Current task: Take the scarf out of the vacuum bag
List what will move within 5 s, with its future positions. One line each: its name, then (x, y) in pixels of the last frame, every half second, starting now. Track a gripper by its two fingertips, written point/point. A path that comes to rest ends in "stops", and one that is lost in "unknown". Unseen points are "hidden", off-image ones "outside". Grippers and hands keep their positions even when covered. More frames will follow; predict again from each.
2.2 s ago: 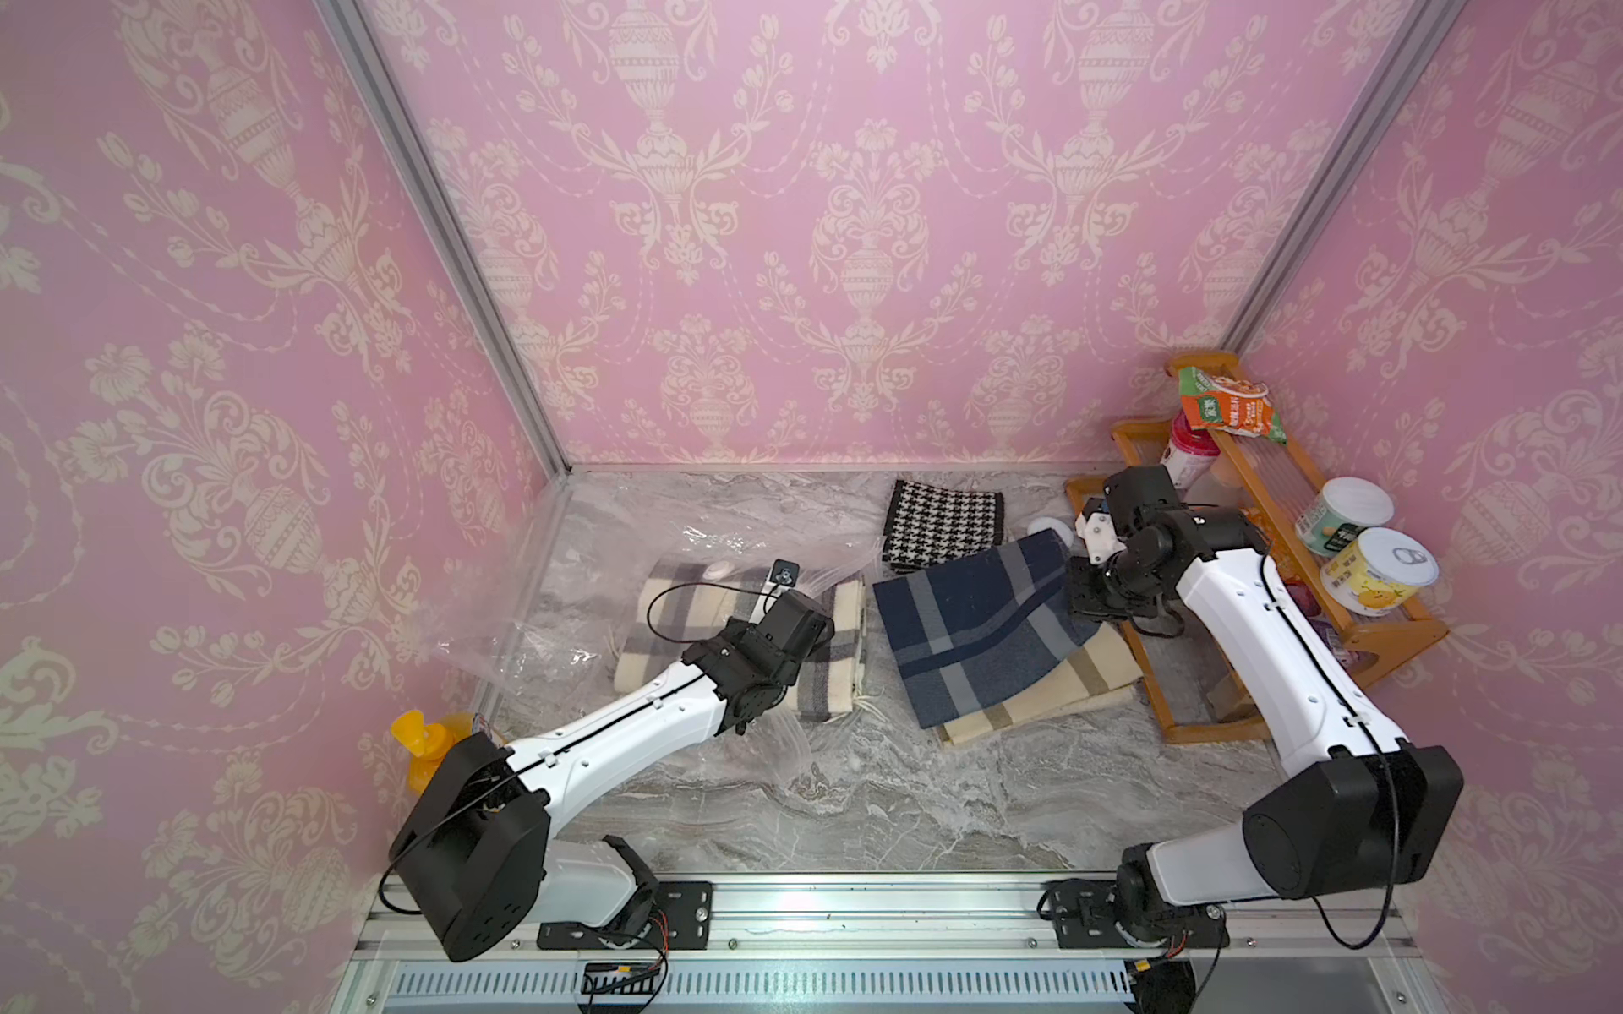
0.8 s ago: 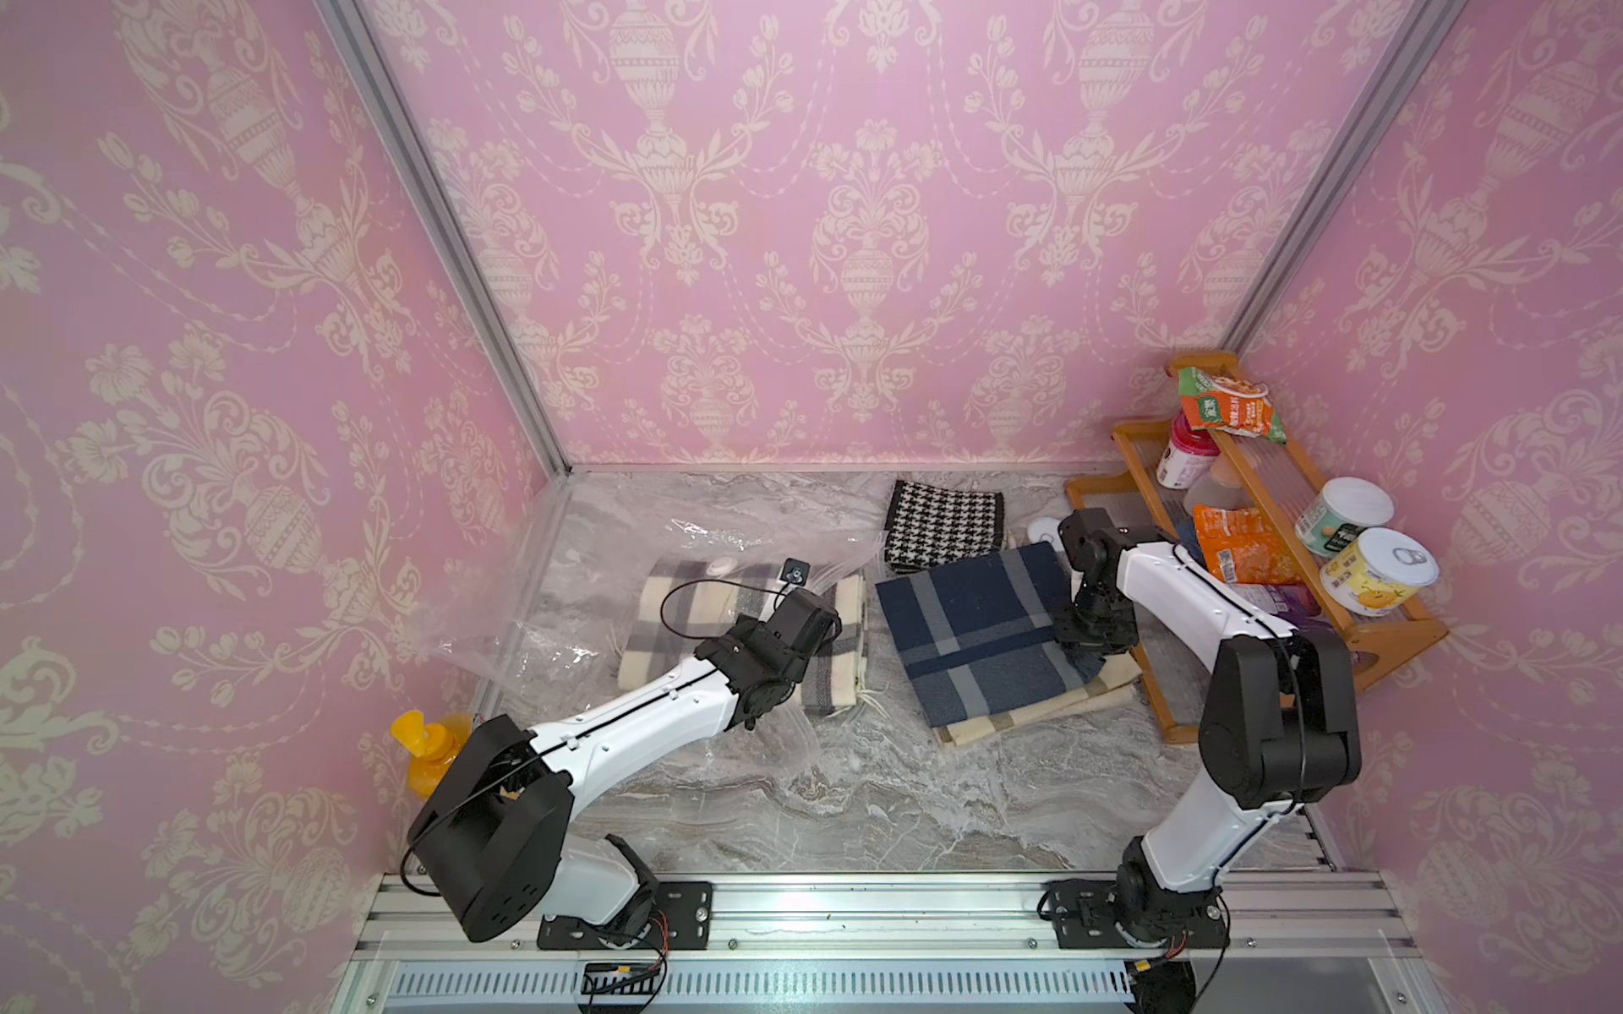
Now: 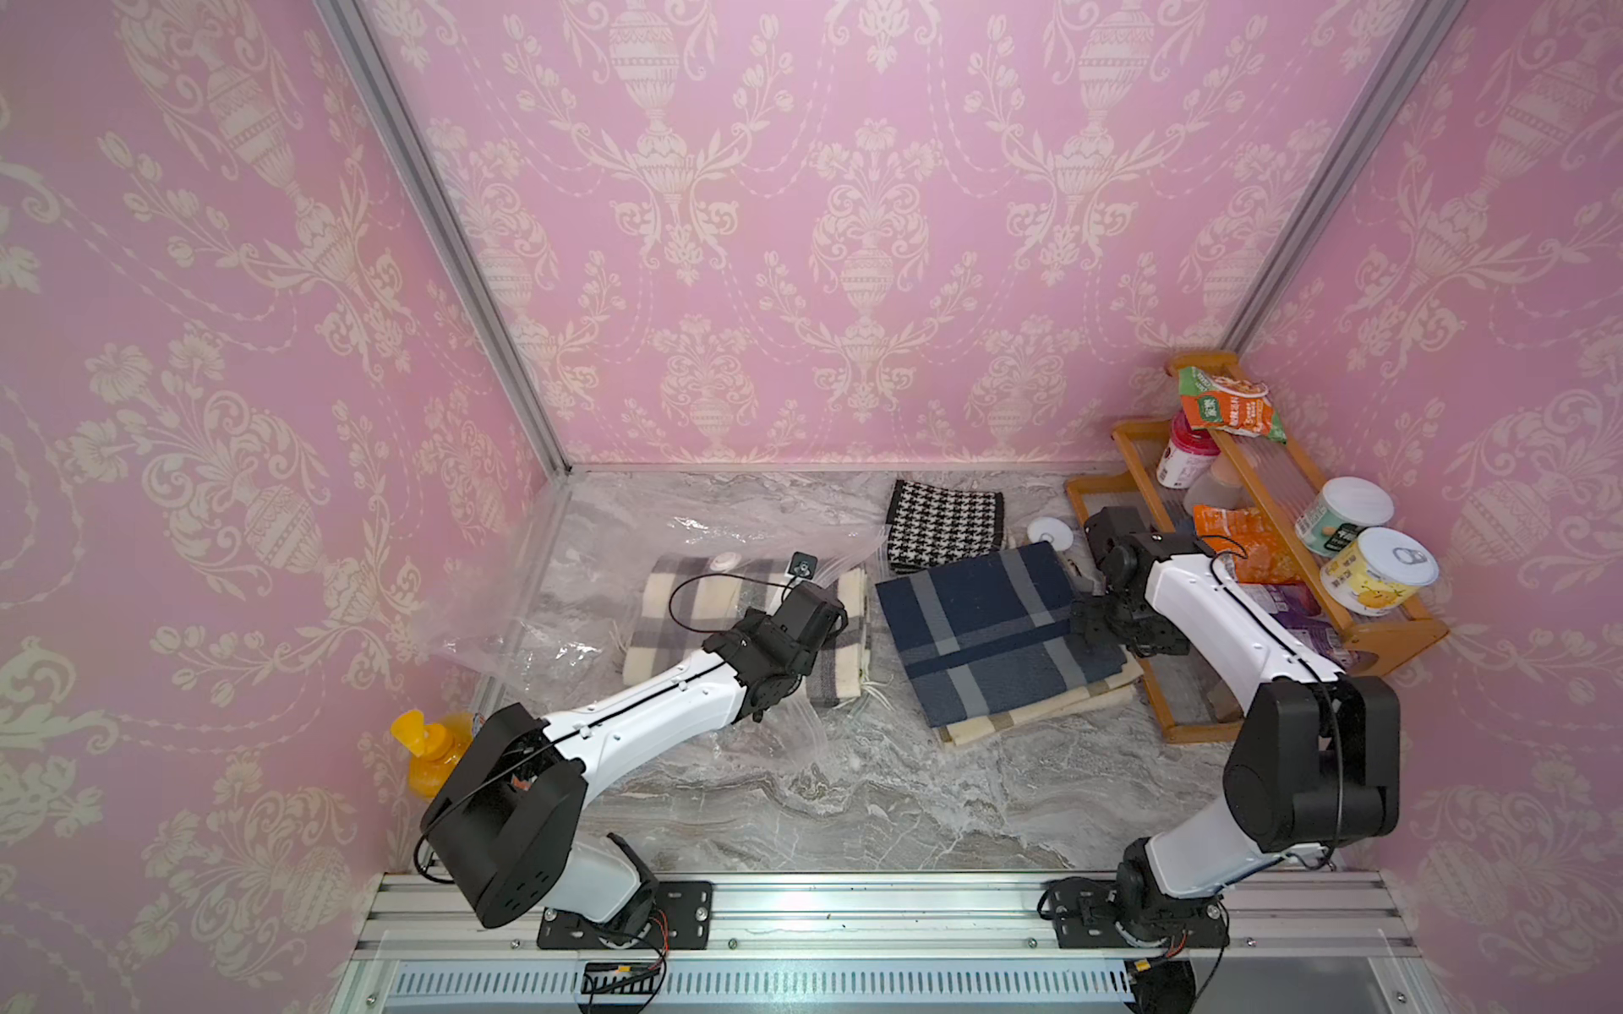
cream and grey plaid scarf: (748, 631) (748, 631) (748, 631) (747, 630) (746, 629) (746, 629) (744, 629) (742, 629) (728, 630) (712, 630) (702, 629)
robot's left gripper: (781, 620)/(782, 620) (780, 621)/(782, 621) (778, 624)/(779, 625) (774, 624)/(776, 625) (757, 627)/(759, 627) (743, 629)/(744, 629) stops
robot's right gripper: (1091, 645)/(1161, 648) (1019, 641)/(1087, 644) (890, 651)/(944, 648) (823, 680)/(873, 676) (805, 642)/(859, 639) (816, 636)/(874, 632) (815, 639)/(872, 636) (811, 629)/(865, 635) (800, 631)/(843, 640) (772, 641)/(810, 650) (789, 646)/(790, 647)

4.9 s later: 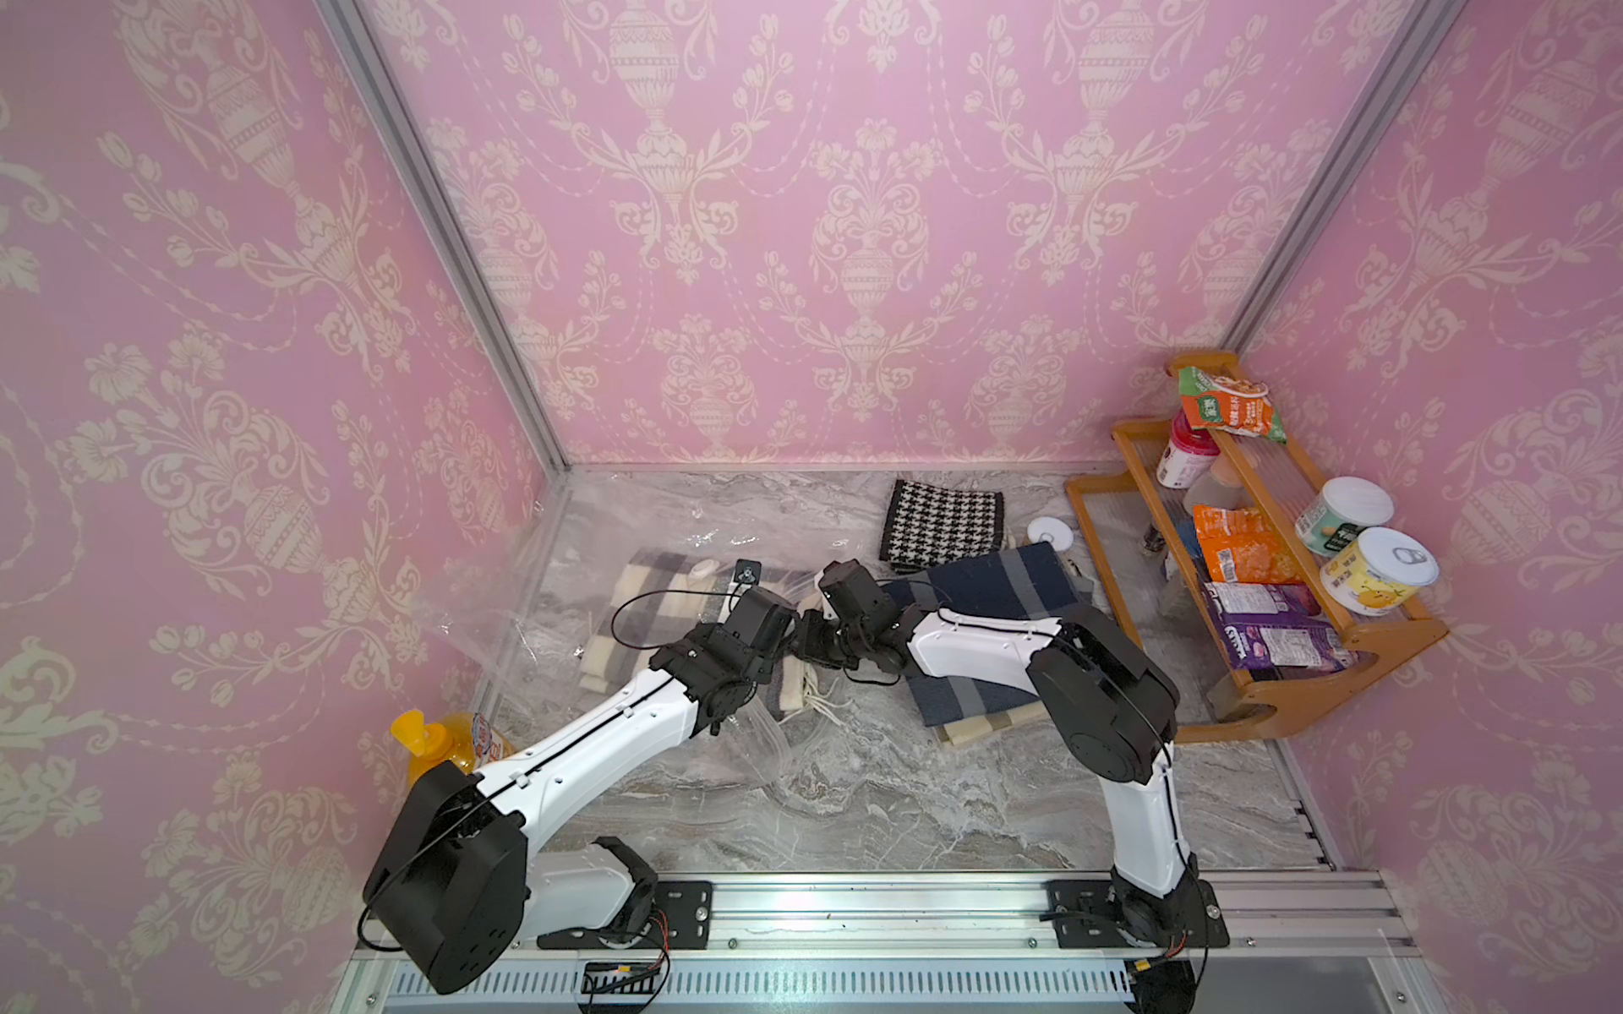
cream and grey plaid scarf: (702, 629) (704, 630) (713, 636) (739, 655) (756, 670) (765, 672) (771, 672) (776, 672) (794, 672) (822, 662) (861, 644)
robot's right gripper: (784, 644)/(795, 647) (791, 646)/(793, 646) (795, 636)/(797, 637) (811, 645)/(813, 645) (824, 660)/(826, 659) (833, 657)/(835, 656) (835, 655)/(837, 655) (836, 651)/(838, 651) (854, 647)/(856, 647) (878, 624)/(880, 623) (909, 597)/(912, 596)

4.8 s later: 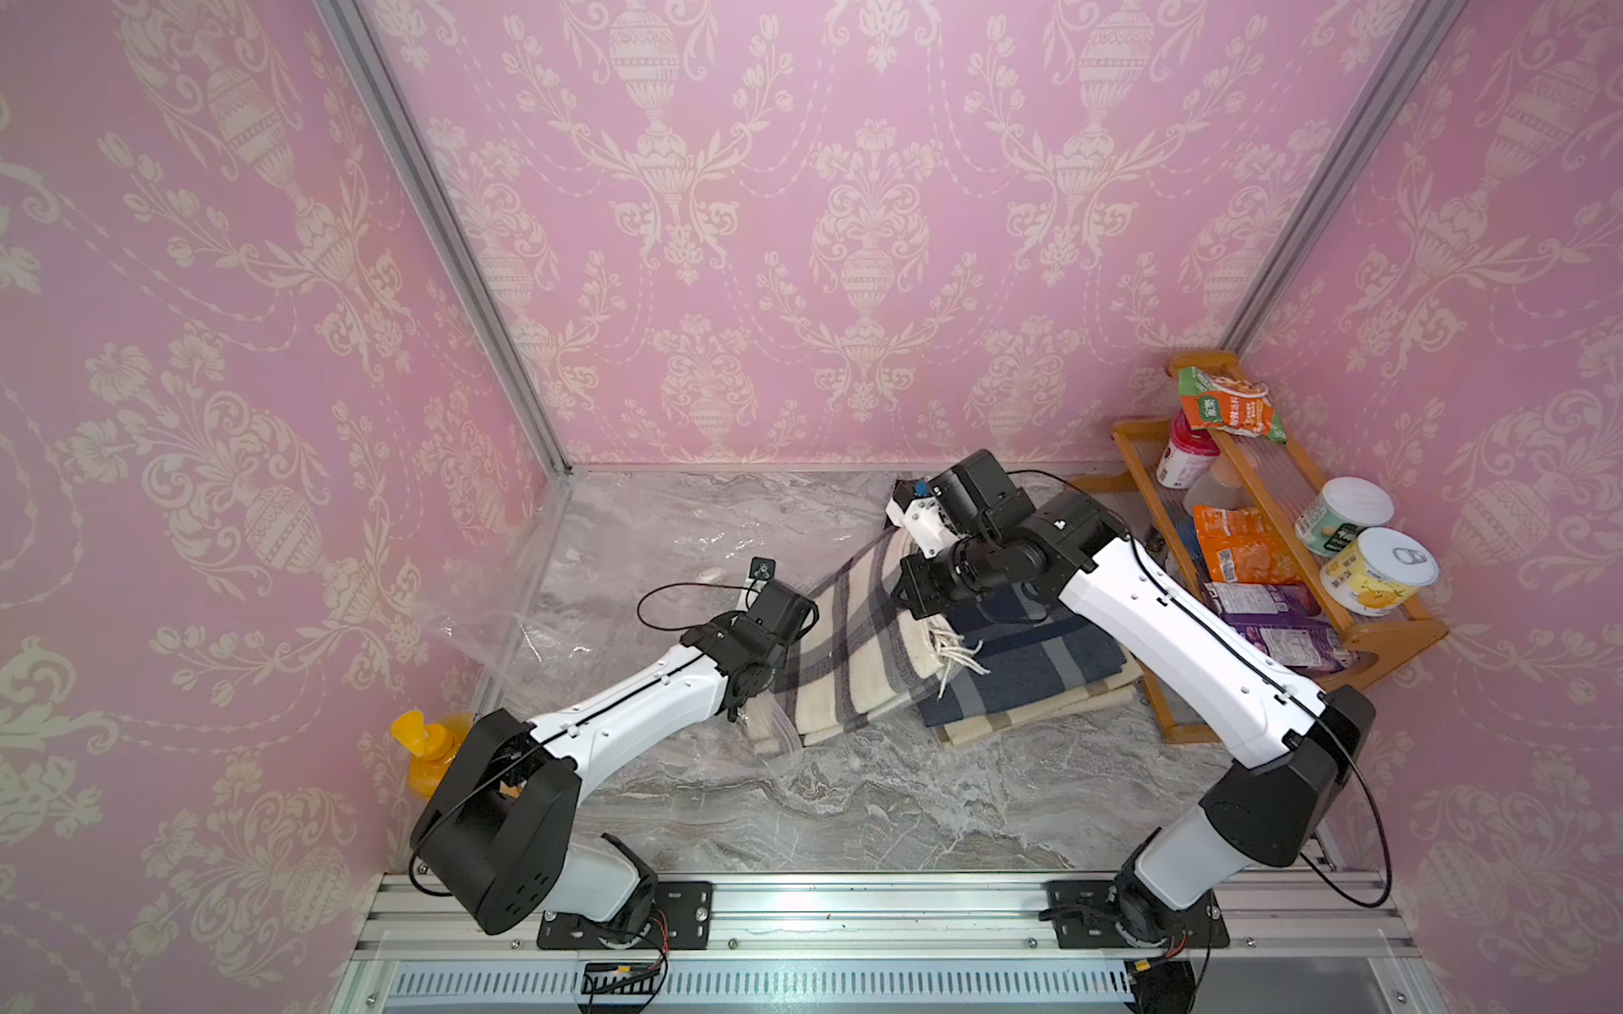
cream and grey plaid scarf: (849, 649) (884, 634) (919, 619) (956, 612) (980, 611) (992, 609) (997, 611) (998, 618) stops
robot's left gripper: (746, 634)/(747, 634) (747, 635)/(748, 635) (748, 634)/(750, 635) (748, 634)/(750, 634) (748, 634)/(750, 634) (748, 632)/(749, 633) (748, 632)/(750, 633) (750, 631)/(752, 631) (764, 628)/(776, 630) (769, 624)/(831, 642) (777, 601)/(839, 621)
robot's right gripper: (895, 598)/(898, 598) (932, 585)/(934, 584) (948, 568)/(950, 567) (983, 555)/(985, 554) (1016, 550)/(1019, 549) (1057, 539)/(1060, 538) (1065, 540)/(1068, 539) (1068, 552)/(1070, 551) (1066, 560)/(1069, 560) (1063, 563)/(1066, 563) (1062, 576)/(1064, 576)

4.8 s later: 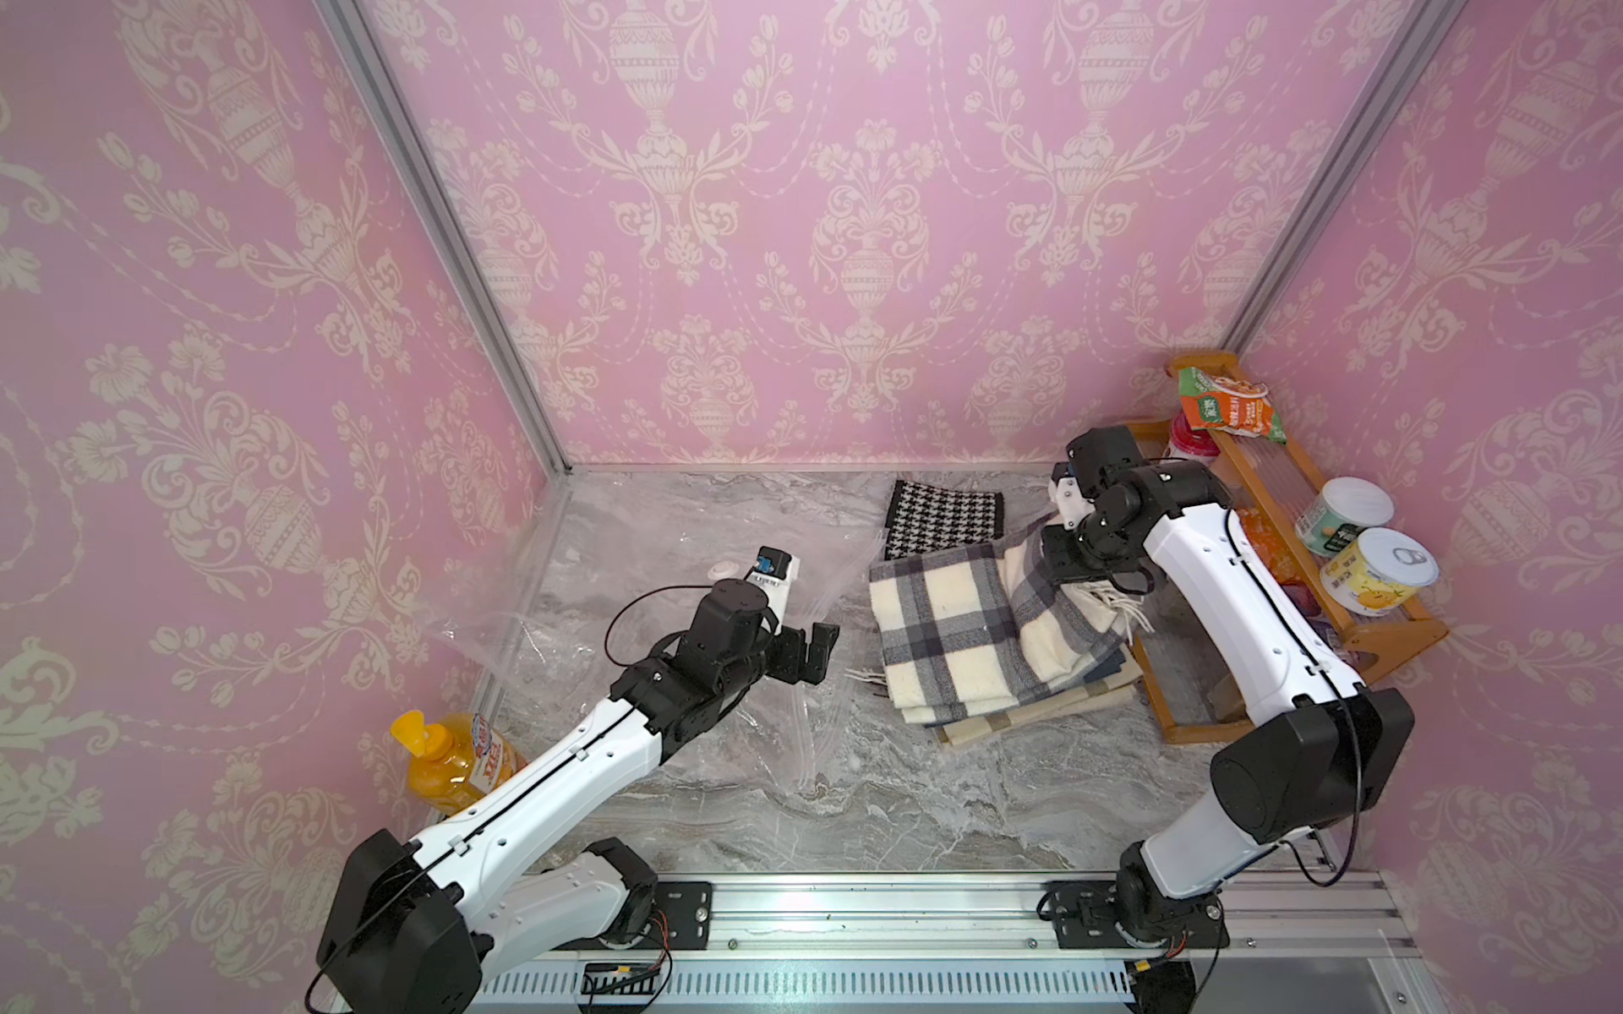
robot's left gripper: (776, 611)/(837, 631) (776, 604)/(837, 624) (775, 606)/(837, 626) (776, 609)/(838, 628) (776, 613)/(837, 632) (767, 613)/(830, 631) (695, 609)/(764, 607) (631, 626)/(690, 594) (640, 635)/(696, 601) (615, 605)/(675, 571) (572, 639)/(636, 608)
robot's right gripper: (1060, 571)/(1063, 571) (1065, 586)/(1068, 586) (1075, 600)/(1083, 600) (1058, 603)/(1129, 601) (1039, 596)/(1107, 599) (1016, 620)/(1078, 625) (920, 580)/(983, 575) (784, 640)/(821, 642) (842, 669)/(842, 669) (836, 624)/(892, 604) (991, 632)/(1054, 623)

